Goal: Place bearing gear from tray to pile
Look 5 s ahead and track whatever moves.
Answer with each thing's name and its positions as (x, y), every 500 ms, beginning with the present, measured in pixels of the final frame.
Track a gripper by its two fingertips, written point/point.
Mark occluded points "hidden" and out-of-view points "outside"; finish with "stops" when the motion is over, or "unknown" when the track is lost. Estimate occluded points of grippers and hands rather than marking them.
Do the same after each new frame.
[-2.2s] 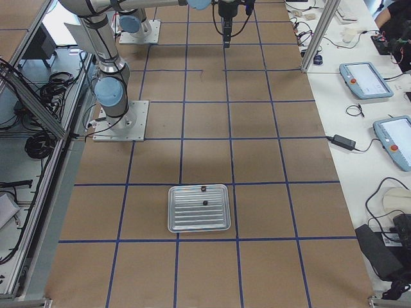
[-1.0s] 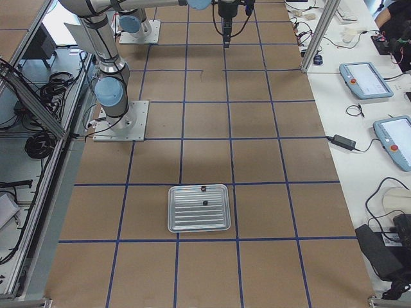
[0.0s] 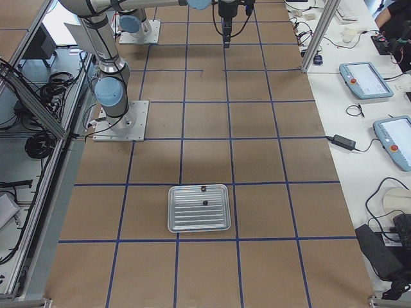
robot's right gripper: (227, 35)/(227, 47) (228, 43)/(230, 55) (227, 83)/(233, 98) (224, 141)/(231, 160) (217, 182)/(226, 201) (209, 192)/(217, 211) (205, 194)/(212, 211) (205, 198)/(210, 210) (205, 200)/(209, 208) stops

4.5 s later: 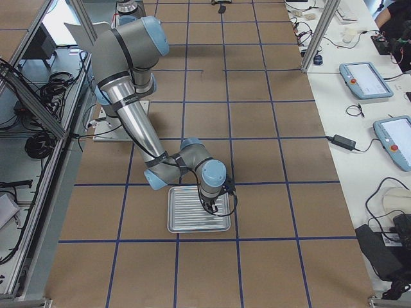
robot's left gripper: outside outside outside outside outside outside outside outside outside (218, 0)/(221, 7) (225, 37)/(228, 44)
robot's right gripper: (205, 202)/(208, 207) (205, 201)/(207, 206) (221, 161)/(223, 166) (234, 104)/(235, 108) (227, 69)/(226, 72) (220, 65)/(219, 68) (220, 66)/(220, 71) (230, 59)/(231, 70) (235, 76)/(237, 89) (227, 117)/(237, 133) (205, 158)/(219, 172)

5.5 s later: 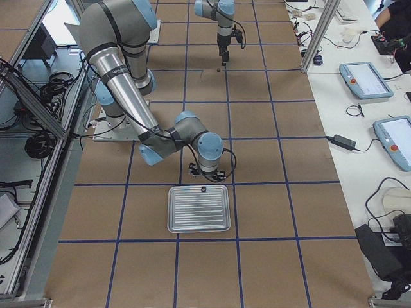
small black bearing gear: (218, 70) (218, 70) (220, 64) (221, 58) (223, 52) hidden hidden hidden hidden hidden hidden
small black bearing gear: (204, 189) hidden hidden hidden hidden hidden hidden hidden hidden (224, 76) (225, 69)
robot's left gripper: (221, 55)/(224, 64) (218, 62)/(220, 70) (218, 63)/(220, 71) (219, 67)/(220, 71) (223, 54)/(223, 57) (226, 19)/(227, 21) (217, 7)/(217, 9) (213, 11)/(213, 12) (217, 1)/(217, 6) outside outside/(223, 2)
robot's right gripper: (196, 177)/(216, 182) (195, 189)/(214, 192) (196, 189)/(215, 192) (197, 189)/(213, 191) (199, 189)/(211, 191) (202, 190)/(207, 191) (203, 183)/(208, 184) (213, 141)/(217, 143) (221, 96)/(224, 99) (222, 72)/(225, 75) (224, 66)/(226, 69)

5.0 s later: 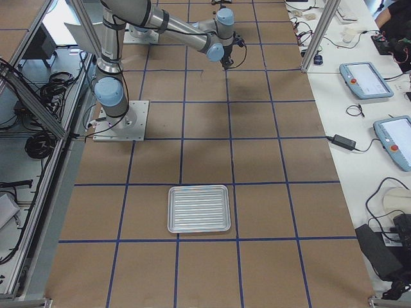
robot's left gripper: outside/(223, 1) (222, 5)/(223, 13) (219, 15)/(221, 23) (219, 28)/(221, 36) (218, 49)/(220, 58) (221, 60)/(223, 69) (222, 62)/(223, 70) (221, 64)/(223, 71) (221, 66)/(222, 69) (226, 45)/(226, 47) (220, 15)/(220, 17)
robot's right gripper: (224, 66)/(226, 69) (221, 67)/(223, 70) (221, 63)/(227, 71) (221, 60)/(227, 71) (213, 53)/(217, 64) (212, 49)/(213, 60) (211, 49)/(211, 60) (211, 49)/(211, 60) (212, 48)/(212, 59) (224, 40)/(223, 52) (231, 37)/(231, 50)

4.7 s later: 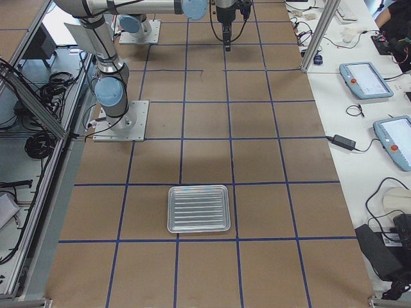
robot's left gripper: (226, 31)/(226, 34) (216, 11)/(216, 13) (216, 11)/(216, 13) (217, 12)/(217, 14) (217, 12)/(217, 14) (216, 12)/(216, 14) (216, 12)/(216, 14) (219, 7)/(219, 12) (223, 0)/(223, 7) outside outside

